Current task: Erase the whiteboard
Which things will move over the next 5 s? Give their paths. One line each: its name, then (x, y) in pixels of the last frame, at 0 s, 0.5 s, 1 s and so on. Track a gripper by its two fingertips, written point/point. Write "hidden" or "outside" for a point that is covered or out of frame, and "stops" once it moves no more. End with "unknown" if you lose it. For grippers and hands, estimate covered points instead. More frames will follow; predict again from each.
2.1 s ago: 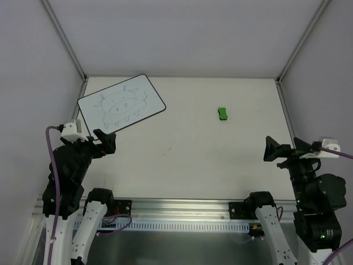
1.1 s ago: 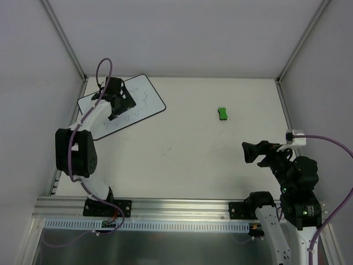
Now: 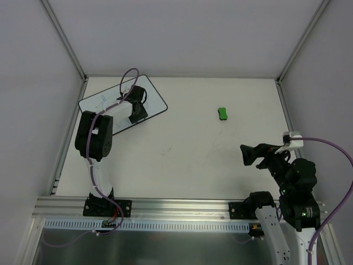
whiteboard with black rim: (122, 106) (149, 126) (165, 148) (165, 148) (165, 148) (166, 148) (171, 149) (186, 151) stops
robot's left gripper: (139, 122)/(144, 119) (174, 139)/(177, 139) (192, 160)/(195, 161) (164, 139)/(180, 140) (129, 133)/(145, 129) (132, 139)/(144, 136) (140, 140)/(145, 138) (152, 150)/(156, 149) (149, 151)/(154, 149) stops
robot's right gripper: (242, 145)/(262, 144) (243, 145)/(262, 144) (242, 146)/(262, 144) (234, 143)/(252, 143) (231, 145)/(248, 144) (229, 146)/(246, 144) (228, 145)/(244, 144) (220, 135)/(238, 134) (213, 117)/(230, 116) (217, 111)/(230, 112) (216, 113)/(228, 115)

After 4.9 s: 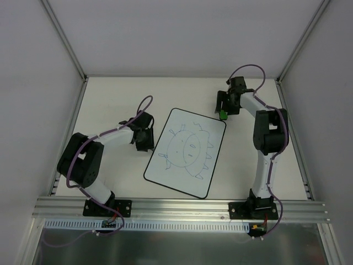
green eraser: (223, 114) (222, 114) (221, 113) (221, 113) (210, 125) (196, 138) (189, 141) (210, 128) (183, 125) (202, 125) (199, 125)
robot's left gripper: (148, 150)/(153, 149) (149, 150)/(154, 150) (149, 150)/(154, 150) (149, 150)/(155, 150) (150, 151)/(157, 151) (156, 150)/(156, 150) (157, 149)/(157, 149) stops
robot's right gripper: (216, 112)/(228, 113) (218, 112)/(226, 114) (218, 112)/(225, 113) (219, 112)/(224, 113) (206, 121)/(211, 121) (194, 138)/(199, 137) (185, 140)/(190, 139) (212, 127)/(217, 128) (181, 124)/(186, 124) (201, 124)/(206, 126) (197, 124)/(202, 125)

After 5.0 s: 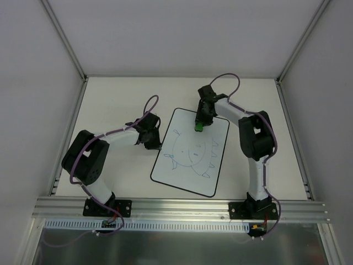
green eraser: (199, 125) (173, 131) (193, 133) (180, 137) (188, 142) (189, 147) (188, 151) (193, 155) (182, 162) (208, 155) (205, 147)
robot's right gripper: (197, 124)/(202, 125) (171, 131)/(175, 131) (191, 132)/(196, 133) (178, 137)/(183, 137) (175, 147)/(179, 147) (202, 144)/(207, 145) (173, 152)/(178, 152) (201, 153)/(205, 153) (179, 161)/(184, 161) (212, 153)/(216, 154) (206, 145)/(211, 146)

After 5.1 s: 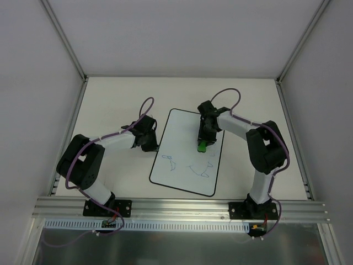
green eraser: (202, 145) (205, 140) (201, 135) (199, 138) (211, 144) (188, 154) (186, 161) (191, 165) (208, 160) (210, 161) (203, 167)
robot's left gripper: (157, 150)/(157, 150) (157, 151)/(157, 151) (156, 151)/(156, 151) (155, 151)/(155, 151) (154, 152)/(155, 152) (153, 152)/(154, 152) (153, 152)/(153, 152) (152, 152)/(152, 152) (151, 152)/(151, 152) (148, 153)/(148, 153) (151, 159)/(153, 158)
robot's right gripper: (200, 144)/(204, 145) (200, 139)/(204, 141) (206, 132)/(210, 133) (187, 134)/(191, 136) (211, 142)/(215, 144) (186, 153)/(191, 154) (204, 152)/(208, 154) (179, 169)/(184, 169) (209, 157)/(214, 159) (205, 162)/(210, 163) (200, 166)/(205, 166)

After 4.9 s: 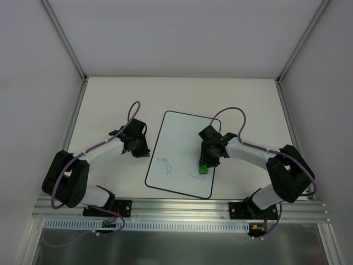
green eraser: (204, 167) (202, 167) (200, 167) (200, 167) (200, 167) (201, 169) (189, 180) (213, 170) (197, 169) (190, 171) (208, 173)
robot's left gripper: (149, 155)/(149, 155) (150, 162)/(155, 162) (143, 163)/(148, 163) (142, 164)/(146, 164) (146, 165)/(149, 165) (148, 164)/(148, 164) (148, 164)/(148, 164) (151, 162)/(151, 162) stops
robot's right gripper: (201, 166)/(206, 166) (199, 166)/(204, 166) (198, 165)/(203, 166) (198, 165)/(203, 166) (198, 165)/(203, 166) (199, 168)/(204, 169) (187, 179)/(192, 179) (213, 168)/(218, 169) (194, 168)/(199, 168) (188, 170)/(193, 170) (205, 171)/(210, 172)

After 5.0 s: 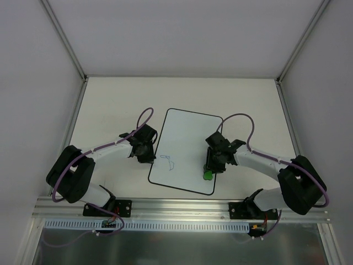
green eraser: (208, 173) (184, 172) (185, 168) (185, 168) (185, 168) (185, 168) (183, 168) (182, 167) (179, 165) (173, 158) (167, 152)
robot's left gripper: (152, 162)/(152, 162) (152, 162)/(152, 162) (150, 162)/(153, 162) (143, 158)/(161, 155) (166, 159)/(185, 159) (170, 163)/(189, 164) (177, 166)/(191, 166) (179, 167)/(187, 167) (173, 164)/(179, 164) (152, 155)/(157, 154) (165, 150)/(170, 151)
robot's right gripper: (206, 171)/(211, 172) (176, 170)/(181, 170) (182, 163)/(193, 163) (210, 157)/(224, 160) (218, 159)/(226, 161) (216, 156)/(218, 157) (215, 156)/(216, 157) (214, 156)/(215, 156) (214, 156)/(214, 156) stops

